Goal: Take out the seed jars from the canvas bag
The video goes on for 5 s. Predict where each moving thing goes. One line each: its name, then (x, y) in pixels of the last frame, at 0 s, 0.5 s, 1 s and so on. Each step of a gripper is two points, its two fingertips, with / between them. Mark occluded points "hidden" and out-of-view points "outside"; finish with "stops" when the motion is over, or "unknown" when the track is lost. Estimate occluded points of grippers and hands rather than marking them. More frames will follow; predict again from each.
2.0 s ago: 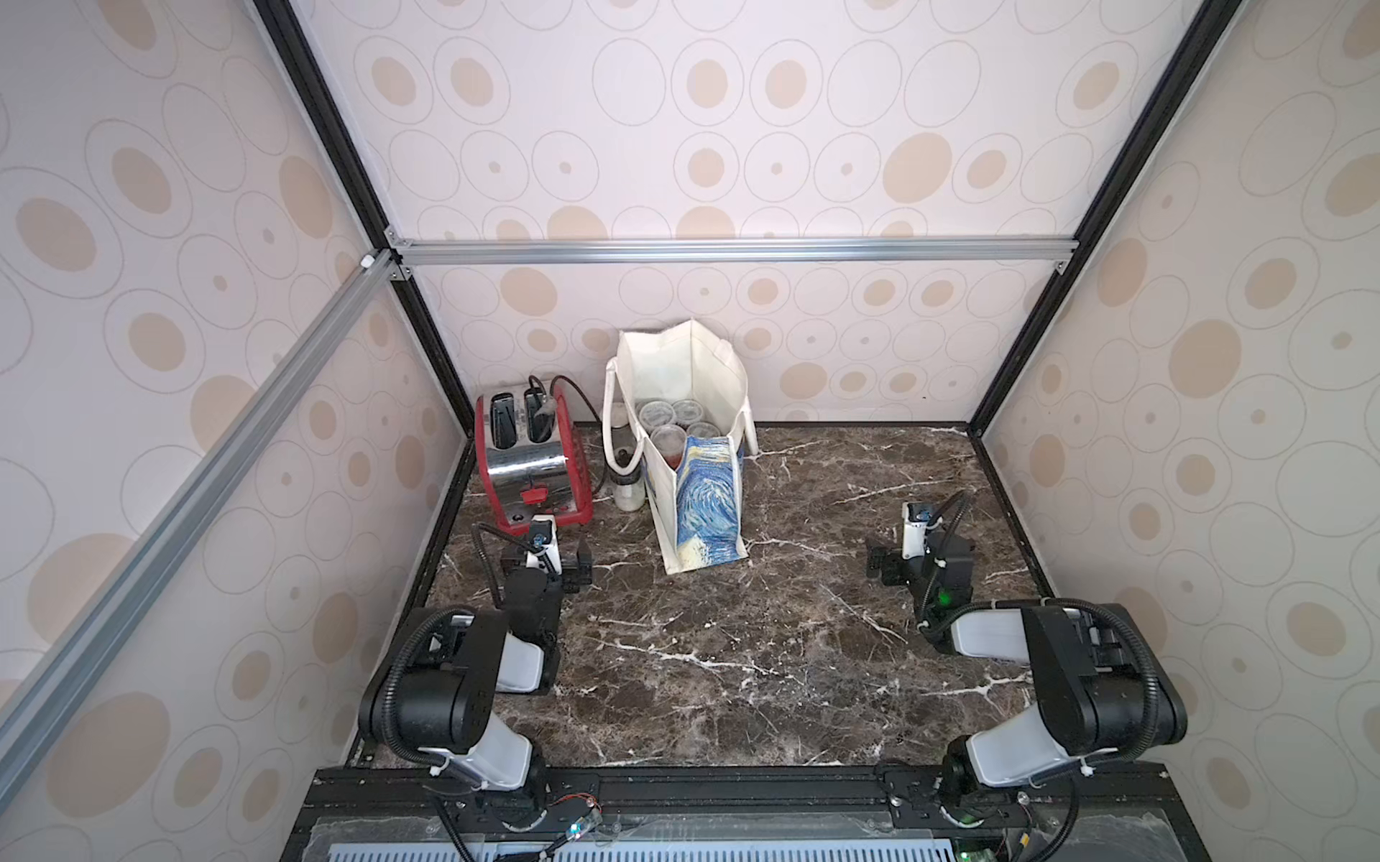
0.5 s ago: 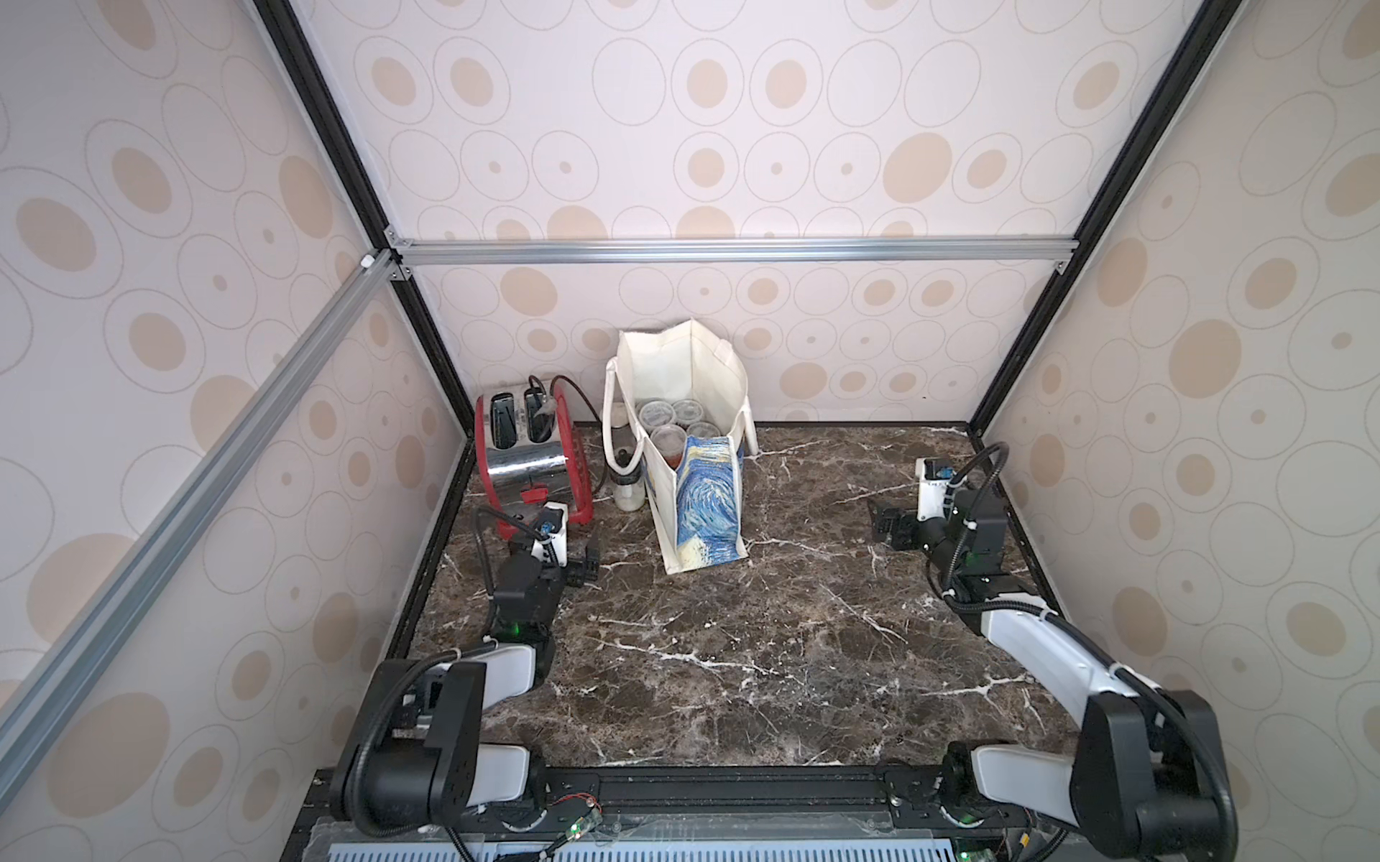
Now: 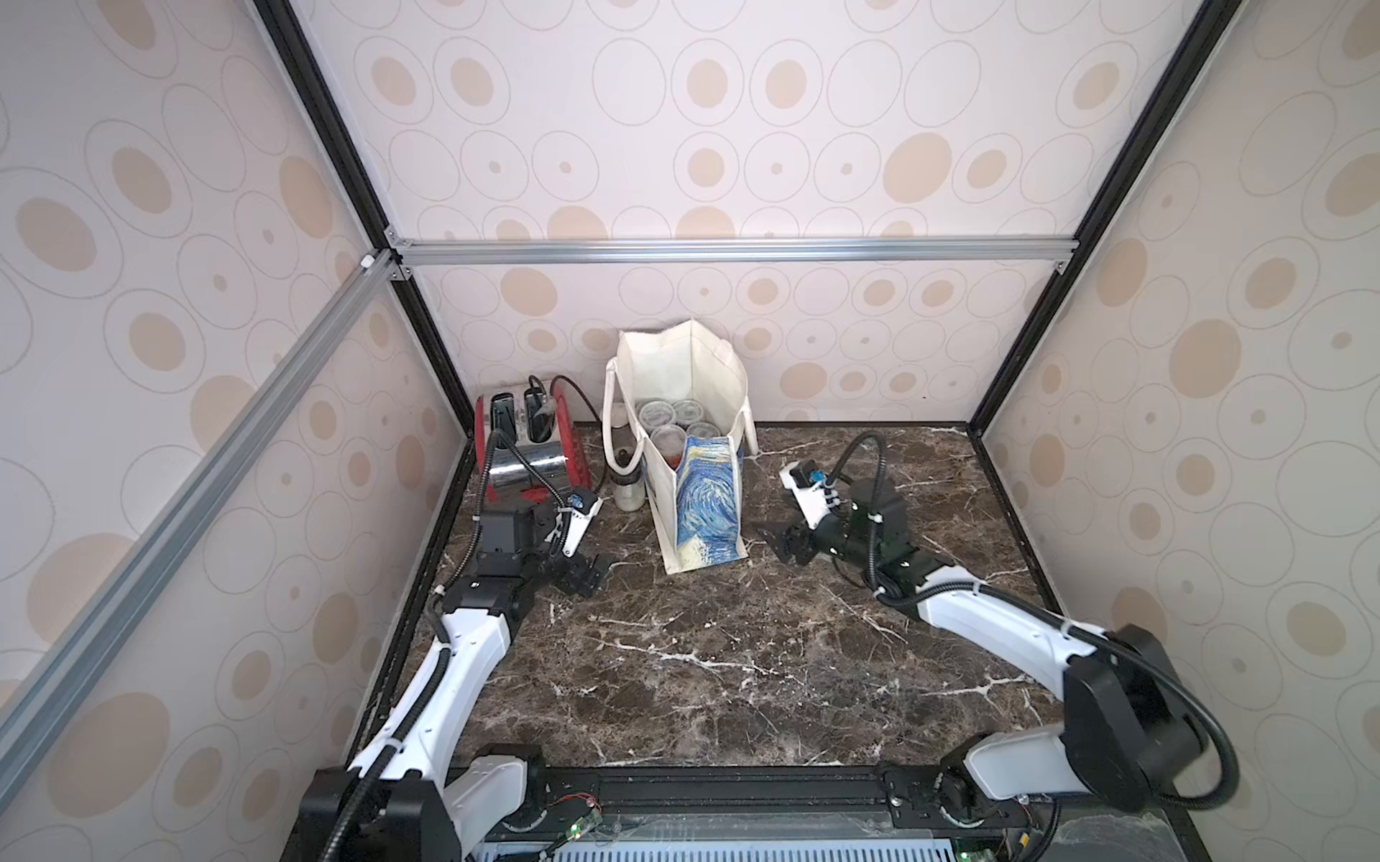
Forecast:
cream canvas bag with blue print: (681, 446) (681, 446) (718, 485) (749, 497) (763, 502) (763, 502) (770, 500) (768, 500) (767, 502) (764, 504) (758, 512)
clear seed jar with green label: (658, 418) (658, 418) (692, 457) (717, 474) (729, 483) (727, 485) (735, 491) (733, 519) stops
robot's left gripper: (564, 525)/(610, 556) (549, 551)/(597, 590) (551, 526)/(597, 565) (592, 486)/(631, 524) (659, 377)/(697, 410) (688, 398)/(714, 426) (686, 458)/(704, 477) (677, 511)/(704, 550) (645, 431)/(689, 473) (649, 403)/(694, 437) (685, 457)/(698, 473)
robot's right gripper: (753, 523)/(781, 498) (725, 484)/(726, 483) (778, 529)/(780, 527) (871, 539)/(907, 530) (857, 570)/(889, 555) (842, 544)/(868, 541) (863, 504)/(888, 509) (885, 466)/(922, 481) (829, 473)/(862, 471) (734, 543)/(768, 533) (748, 609)/(781, 593)

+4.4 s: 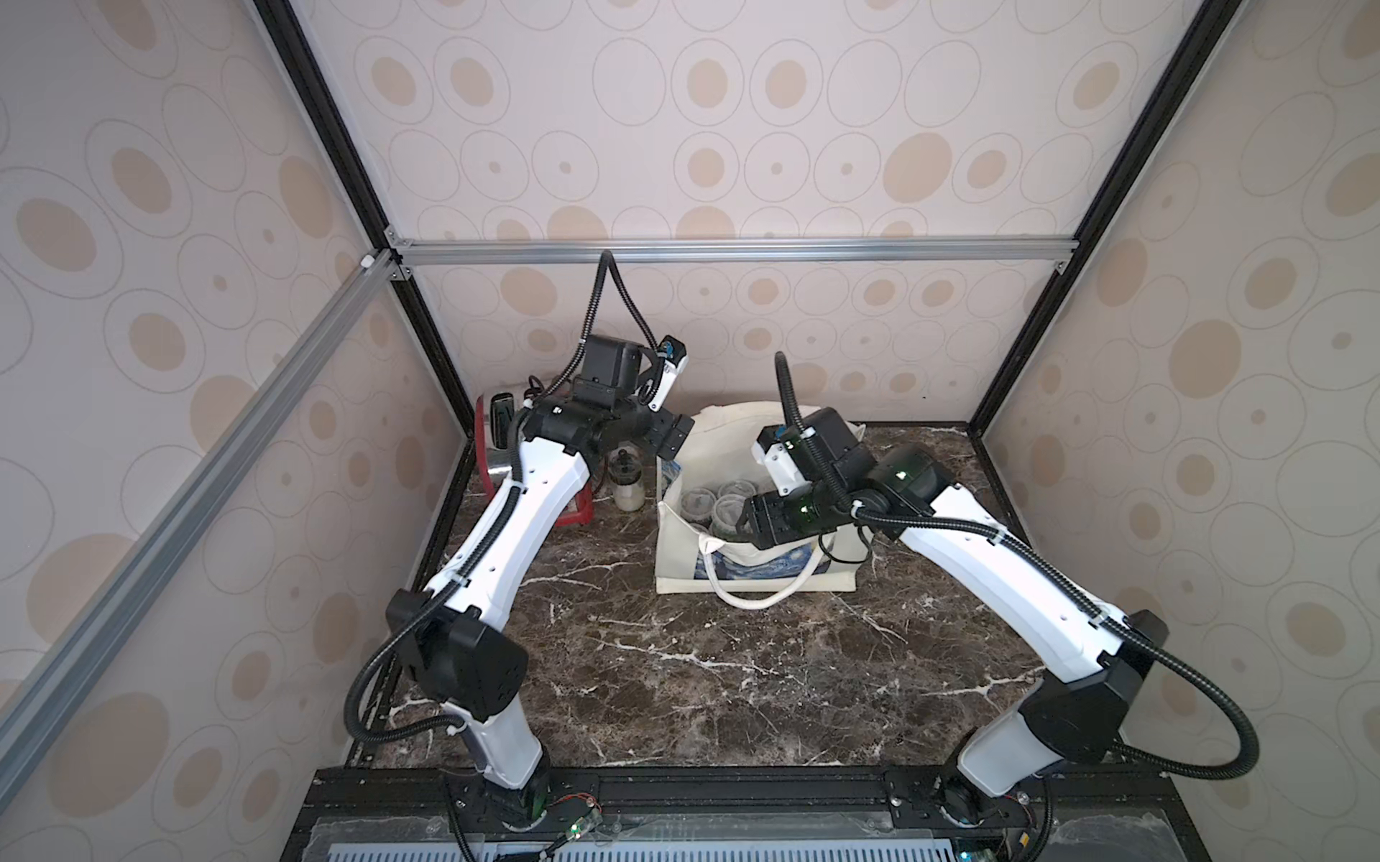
small clear jar with dark seeds: (774, 515) (770, 522) (766, 528) (762, 529) (758, 521) (758, 512) (759, 503) (725, 496) (640, 598) (638, 696) (638, 696)
robot's left gripper: (638, 394)/(687, 427) (679, 446)/(697, 467) (678, 491)/(695, 516) (667, 482)/(695, 526) (609, 477)/(648, 525) (568, 507)/(612, 545) (563, 571)/(605, 605) (557, 577)/(600, 608) (552, 574)/(596, 599) stops
robot's right gripper: (740, 529)/(776, 521) (741, 606)/(772, 591) (760, 570)/(806, 556) (747, 520)/(808, 520) (749, 503)/(801, 516) (745, 508)/(784, 518) (744, 495)/(785, 501) (711, 474)/(751, 473) (608, 628)/(638, 590) (606, 718)/(627, 676) (619, 716)/(640, 672)

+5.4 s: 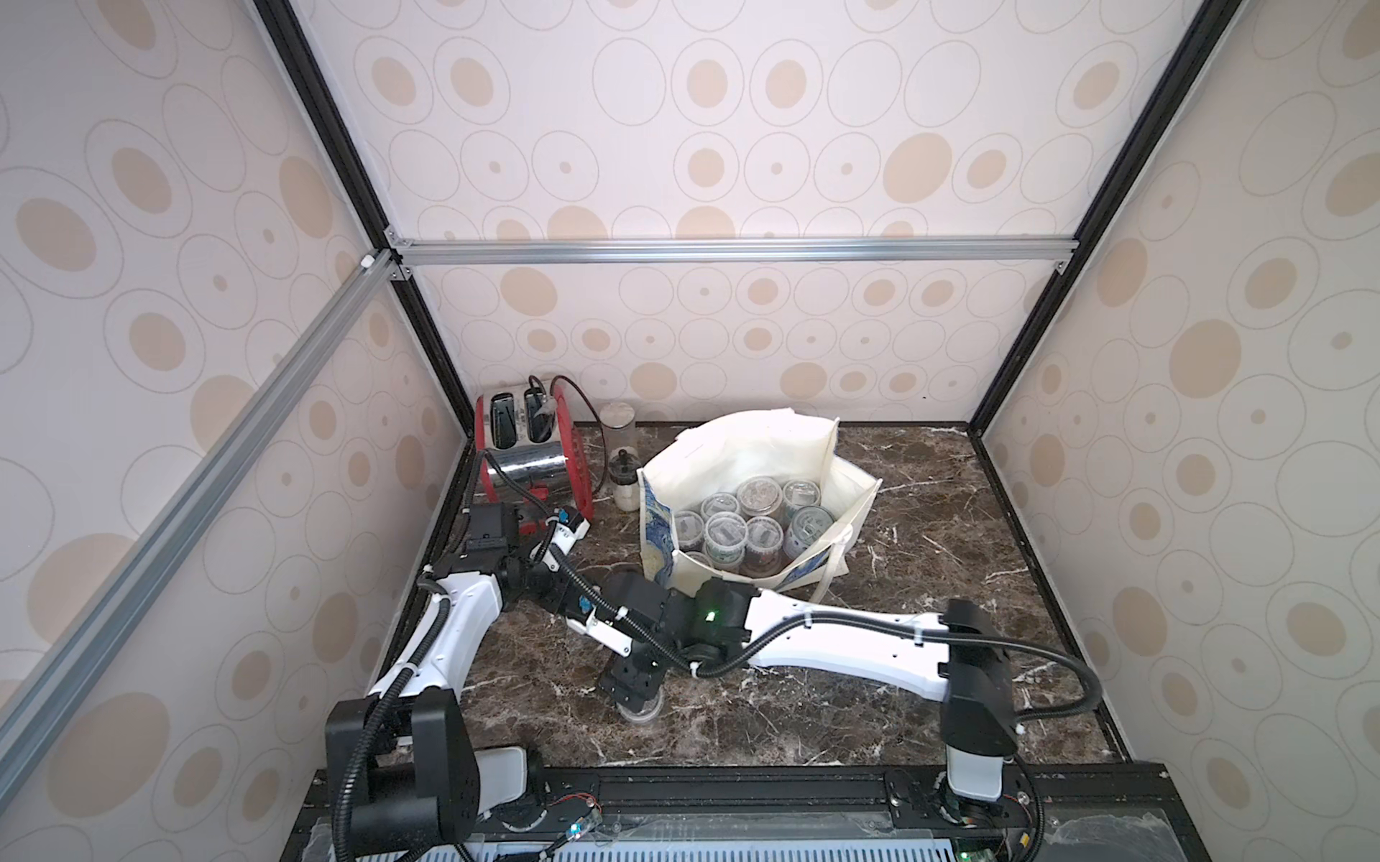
clear seed jar with green label: (724, 539) (724, 539) (724, 539) (724, 539) (722, 543) (716, 547) (726, 537) (743, 522) (875, 500) (912, 566) (875, 626)
robot's left gripper: (557, 569)/(599, 592) (559, 572)/(599, 600) (581, 463)/(618, 499) (661, 428)/(698, 464) (651, 480)/(683, 529) (647, 494)/(677, 543) (640, 498)/(670, 550) (634, 497)/(666, 548) (634, 471)/(669, 521) (630, 468)/(669, 515) (632, 434)/(677, 475)
robot's right gripper: (604, 690)/(631, 638) (698, 524)/(747, 502) (718, 554)/(775, 533) (715, 576)/(772, 559) (711, 579)/(768, 562) (700, 559)/(750, 544) (712, 543)/(752, 533) (723, 523)/(764, 514) (854, 484)/(900, 488) (906, 556)/(949, 570) (850, 634)/(890, 639)

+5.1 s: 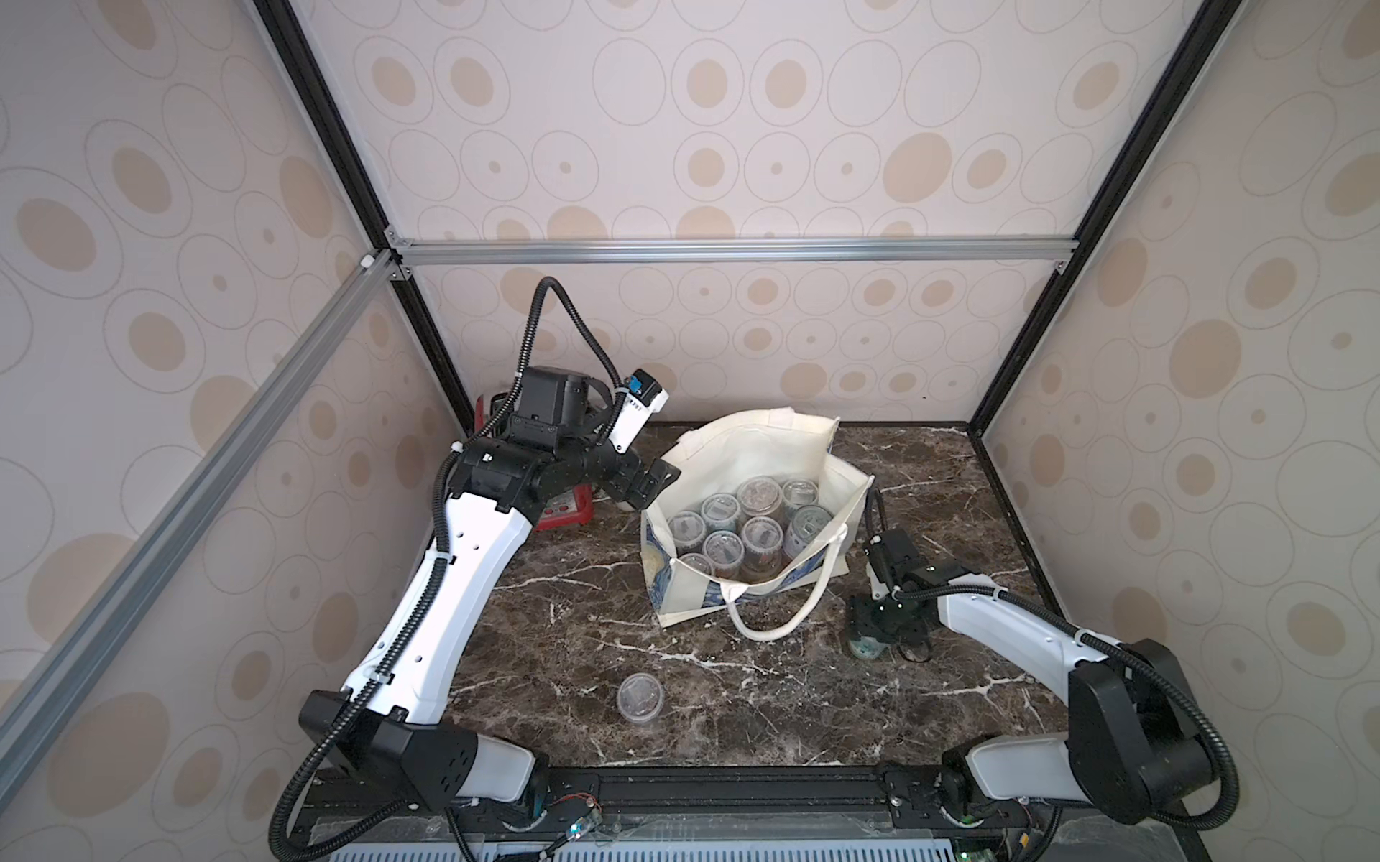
cream canvas bag with blue print: (755, 519) (755, 519) (755, 519) (756, 509) (760, 494) (761, 507) (768, 537) (770, 547) stops
robot's left gripper: (628, 433)/(674, 471) (617, 448)/(664, 485) (622, 432)/(667, 465) (672, 435)/(675, 437) (700, 414)/(702, 415) (699, 442)/(701, 444) (699, 474)/(701, 476) (700, 485)/(701, 487) stops
robot's right gripper: (847, 631)/(887, 636) (859, 578)/(910, 583) (843, 477)/(893, 471) (840, 454)/(852, 453) (854, 431)/(881, 428) (739, 514)/(770, 490) (722, 598)/(756, 577) (755, 548)/(810, 538) (795, 569)/(845, 542) (798, 585)/(838, 547) (795, 571)/(824, 543)

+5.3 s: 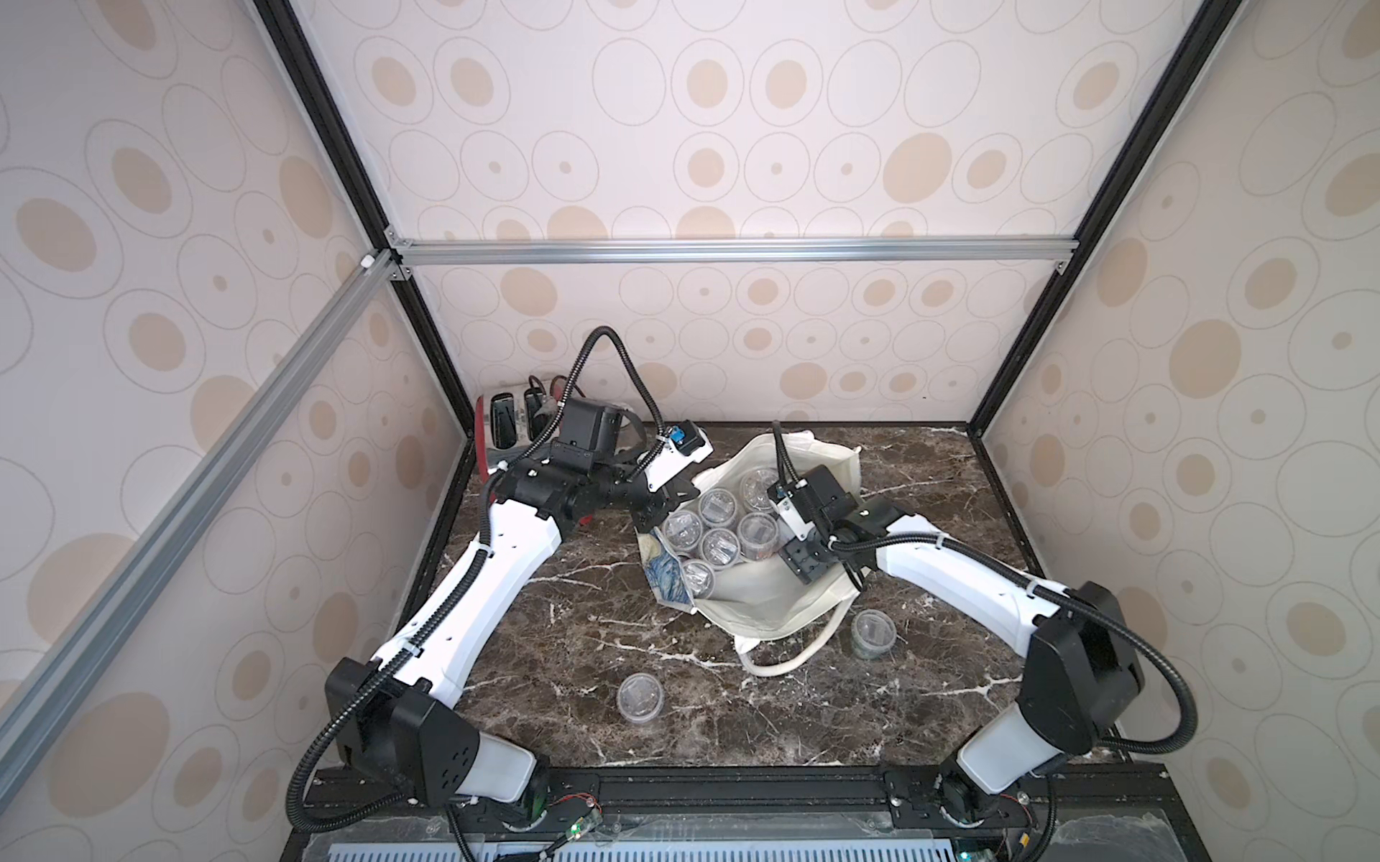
clear seed jar with lavender label: (798, 537) (802, 532) (777, 568) (734, 670) (747, 727) (758, 724) stops
clear seed jar with red label: (757, 534) (770, 571) (757, 575) hidden (748, 573) (748, 573) (748, 573) (747, 574) (746, 575) hidden hidden
robot's right gripper: (793, 560)/(825, 534) (803, 560)/(838, 536) (789, 546)/(824, 519) (738, 738)/(747, 681) (786, 753)/(799, 702) (792, 748)/(805, 699) (782, 747)/(795, 693) (760, 725)/(779, 665) (755, 571)/(803, 542) (734, 597)/(781, 572) (731, 586)/(781, 565)

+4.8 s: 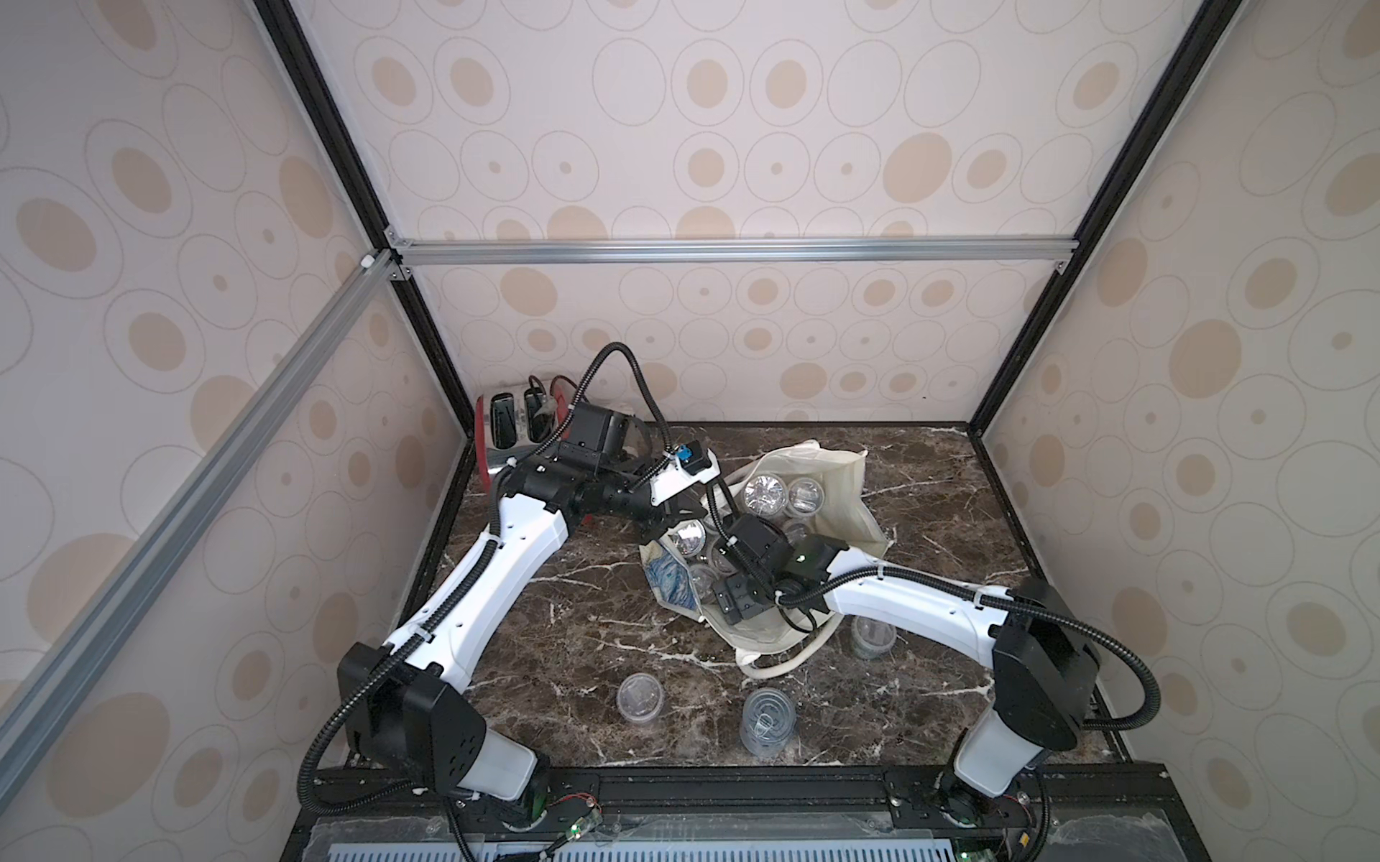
cream canvas bag with blue print: (765, 552) (765, 552) (765, 554) (765, 557) (765, 558) (765, 558) (765, 558) (764, 555) (762, 537) (761, 524) (761, 522)
clear seed jar with red label: hidden hidden hidden hidden hidden hidden (768, 567) (774, 553) (787, 608) (812, 676) (843, 698)
robot's left gripper: (704, 511)/(705, 513) (703, 511)/(704, 513) (703, 514)/(703, 517) (703, 514)/(703, 517) (702, 514)/(703, 516) (702, 515)/(702, 517) (702, 516)/(702, 518) (701, 513)/(701, 515) (696, 488)/(697, 491) (690, 476)/(691, 478) (690, 474)/(691, 477)
robot's right gripper: (726, 598)/(774, 575) (749, 580)/(801, 562) (782, 571)/(837, 557) (740, 589)/(792, 569) (743, 593)/(793, 575) (753, 582)/(793, 570) (755, 577)/(792, 566) (770, 567)/(809, 557) (787, 614)/(816, 592) (820, 693)/(847, 670) (833, 706)/(870, 693)

